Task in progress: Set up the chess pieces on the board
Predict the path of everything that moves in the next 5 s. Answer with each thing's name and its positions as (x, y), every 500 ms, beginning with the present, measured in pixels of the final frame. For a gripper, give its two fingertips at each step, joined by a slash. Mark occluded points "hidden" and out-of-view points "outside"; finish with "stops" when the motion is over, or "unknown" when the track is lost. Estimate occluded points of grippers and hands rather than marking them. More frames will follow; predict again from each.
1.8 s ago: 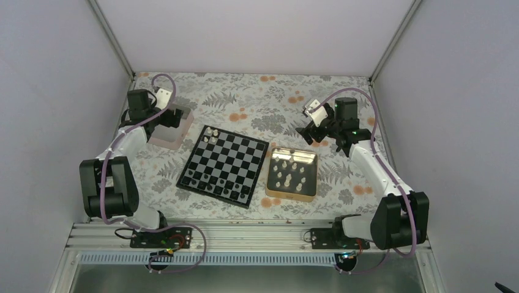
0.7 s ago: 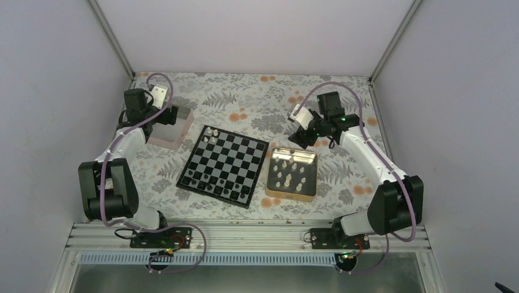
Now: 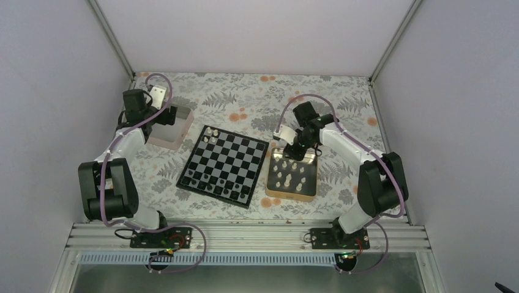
white chess knight: (285, 164) hidden hidden hidden hidden hidden hidden hidden hidden hidden (253, 144)
robot's right gripper: (284, 157)/(287, 150) (282, 165)/(286, 158) (283, 165)/(287, 159) (285, 164)/(286, 163) (274, 131)/(275, 130) (236, 125)/(237, 124) (248, 141)/(248, 140) (252, 141)/(253, 140) stops

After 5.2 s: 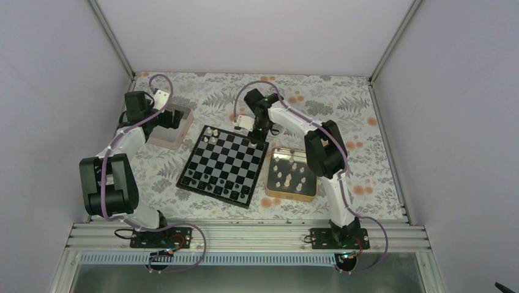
robot's right gripper: (253, 143)/(254, 141) (261, 135)/(264, 128) (297, 163)/(301, 157) (289, 178)/(291, 172) (288, 186)/(290, 181) (286, 183)/(288, 178) (287, 182)/(288, 179) (283, 169)/(284, 167) (259, 139)/(259, 137) (242, 130)/(243, 128) (235, 132)/(235, 130)

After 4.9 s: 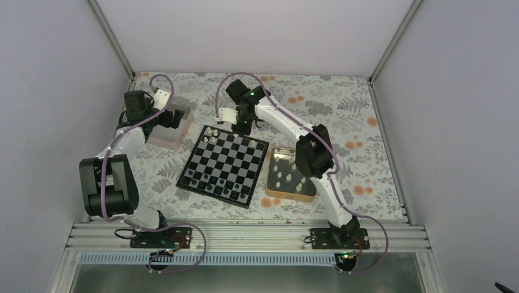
robot's right gripper: (236, 133)/(236, 131) (231, 134)/(231, 132) (230, 134)/(231, 132) (230, 136)/(231, 134) (230, 137)/(231, 132) (261, 137)/(263, 128) (293, 166)/(297, 159) (290, 164)/(294, 157) stops

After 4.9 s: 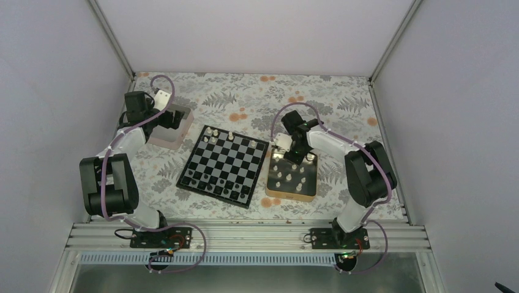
robot's right gripper: (291, 161)/(294, 156) (292, 159)/(292, 158) (279, 127)/(280, 126) (260, 127)/(261, 126) (247, 137)/(248, 136) (246, 142)/(247, 140) (245, 139)/(245, 138) (246, 140)/(246, 138) (246, 142)/(247, 139) (247, 139)/(248, 134) (289, 148)/(292, 142)

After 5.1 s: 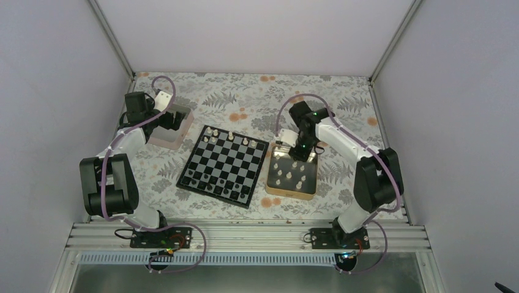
robot's right gripper: (294, 160)/(297, 154) (296, 170)/(299, 164) (290, 173)/(293, 167) (288, 175)/(291, 169) (289, 174)/(289, 172) (288, 174)/(289, 171) (291, 172)/(295, 164) (301, 186)/(305, 178) (300, 185)/(303, 178) (300, 183)/(301, 180) (292, 156)/(293, 154)

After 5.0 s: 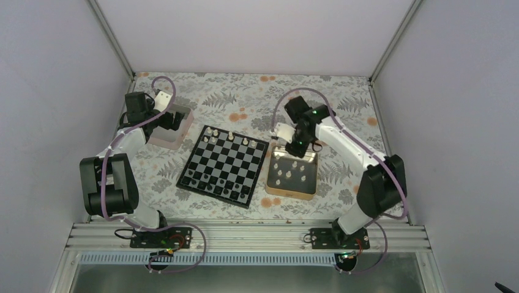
robot's right gripper: (291, 153)/(292, 151) (255, 128)/(256, 125) (242, 133)/(242, 131) (238, 139)/(238, 136) stops

